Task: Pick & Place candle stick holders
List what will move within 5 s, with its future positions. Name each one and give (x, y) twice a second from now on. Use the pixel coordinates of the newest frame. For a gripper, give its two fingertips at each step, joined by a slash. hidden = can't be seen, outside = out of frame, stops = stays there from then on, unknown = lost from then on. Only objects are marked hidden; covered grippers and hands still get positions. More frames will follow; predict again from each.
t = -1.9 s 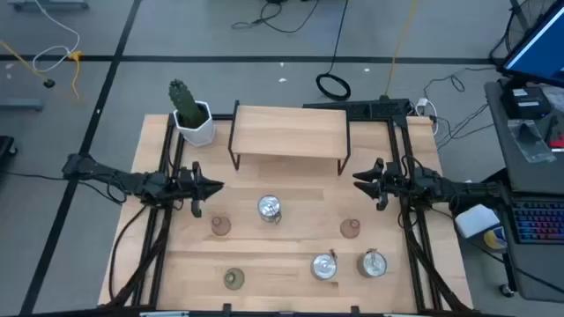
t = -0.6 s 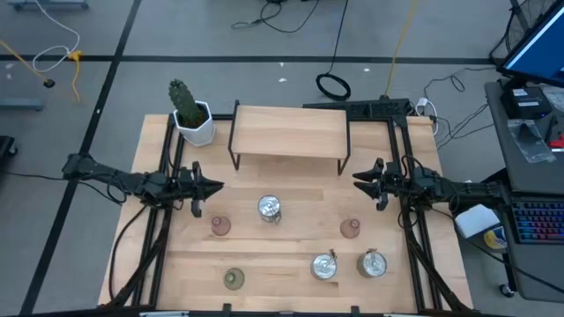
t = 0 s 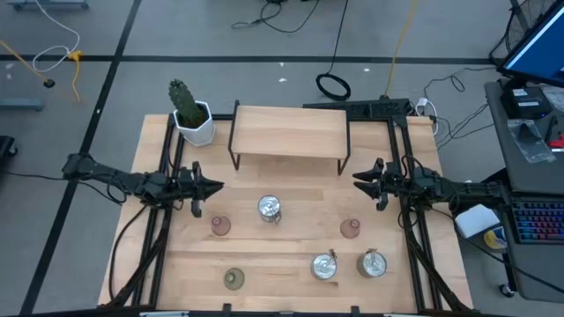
robot's left gripper: (225, 186)/(225, 187) (225, 186)/(225, 187) (225, 186)/(225, 187) (223, 184)/(223, 184) (221, 181)/(220, 182) (220, 181)/(220, 181) (221, 178)/(220, 179) (222, 176)/(220, 181) (220, 171)/(218, 176) (223, 202)/(228, 205) (209, 218)/(217, 220)

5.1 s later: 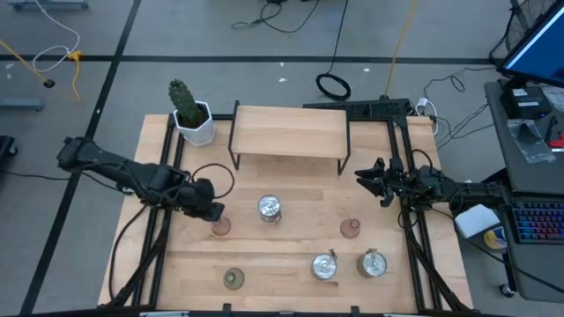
pink glass candlestick holder: (220, 225) (220, 225) (220, 225) (222, 224) (244, 215) (269, 206) (290, 202) (300, 188) stops
robot's left gripper: (207, 217)/(216, 220) (208, 218)/(217, 221) (210, 218)/(215, 220) (215, 219)/(215, 219) (238, 214)/(238, 214) (258, 203)/(258, 203) (278, 197)/(278, 197) (287, 186)/(287, 186) stops
robot's right gripper: (353, 182)/(352, 176) (353, 182)/(352, 176) (353, 182)/(352, 176) (353, 182)/(352, 176) (356, 179)/(355, 172) (330, 186)/(329, 179) (309, 195)/(308, 181) (299, 194)/(300, 174) (289, 193)/(291, 172) (286, 193)/(287, 177) (284, 190)/(285, 176)

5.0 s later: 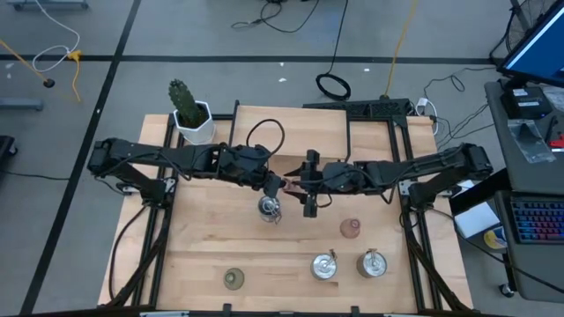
pink glass candlestick holder: (298, 187) (298, 187) (298, 187) (298, 185) (299, 167) (303, 131) (312, 112) (323, 114) (328, 112) stops
robot's left gripper: (286, 183)/(286, 183) (287, 184)/(287, 184) (286, 184)/(288, 186) (283, 187)/(287, 190) (277, 178)/(281, 182) (271, 190)/(276, 196) (266, 192)/(271, 199) (267, 190)/(272, 197) (267, 185)/(273, 191) stops
robot's right gripper: (284, 190)/(285, 176) (284, 188)/(285, 178) (284, 188)/(285, 179) (285, 188)/(286, 179) (288, 173)/(290, 164) (291, 125)/(295, 117) (303, 107)/(308, 101) (317, 107)/(323, 103) stops

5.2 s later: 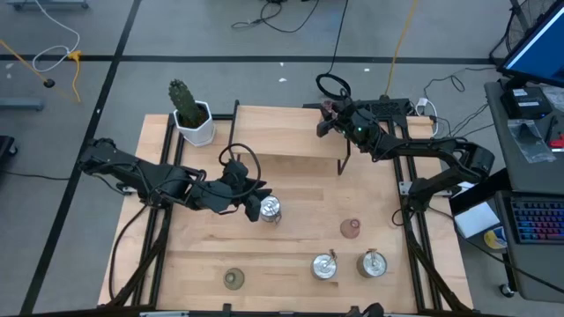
pink glass candlestick holder: (328, 113) (326, 112) (323, 114) (320, 116) (318, 117) stops
robot's right gripper: (320, 105)/(326, 102) (319, 104)/(324, 101) (316, 103)/(321, 100) (315, 105)/(321, 102) (314, 108)/(320, 104) (312, 109)/(321, 104) (309, 112)/(320, 104) (310, 111)/(321, 102) (320, 110)/(331, 99) (334, 164)/(339, 150) (351, 210)/(349, 197)

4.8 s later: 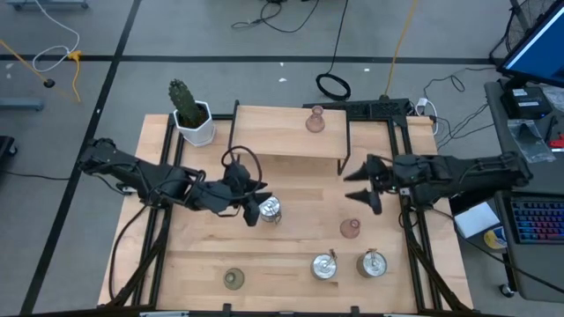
pink glass candlestick holder: (350, 228) (350, 228) (350, 228) (350, 228) (350, 228) (351, 228) (352, 229) (349, 226) (335, 210) (325, 167) (329, 133)
robot's right gripper: (345, 195)/(344, 181) (360, 219)/(359, 206) (361, 225)/(365, 214) (358, 224)/(364, 212) (353, 222)/(358, 212) (355, 221)/(359, 212) (355, 224)/(359, 217) (352, 220)/(353, 219) (340, 206)/(341, 205) (334, 165)/(335, 163) (335, 131)/(336, 130)

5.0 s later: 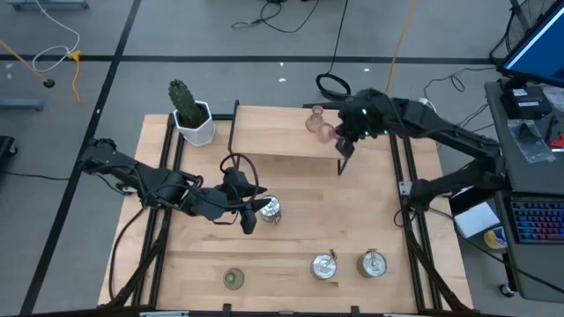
pink glass candlestick holder: (329, 133) (331, 126) (334, 124) (334, 124) (335, 123) (335, 123) (337, 125) (336, 124) stops
robot's right gripper: (335, 131)/(336, 130) (337, 122)/(338, 121) (341, 118)/(342, 118) (343, 113)/(343, 112) (341, 117)/(342, 116) (341, 117)/(343, 116) (340, 116)/(342, 114) (337, 114)/(340, 111) (336, 109)/(339, 106) (337, 108)/(339, 105) (338, 105)/(341, 101)

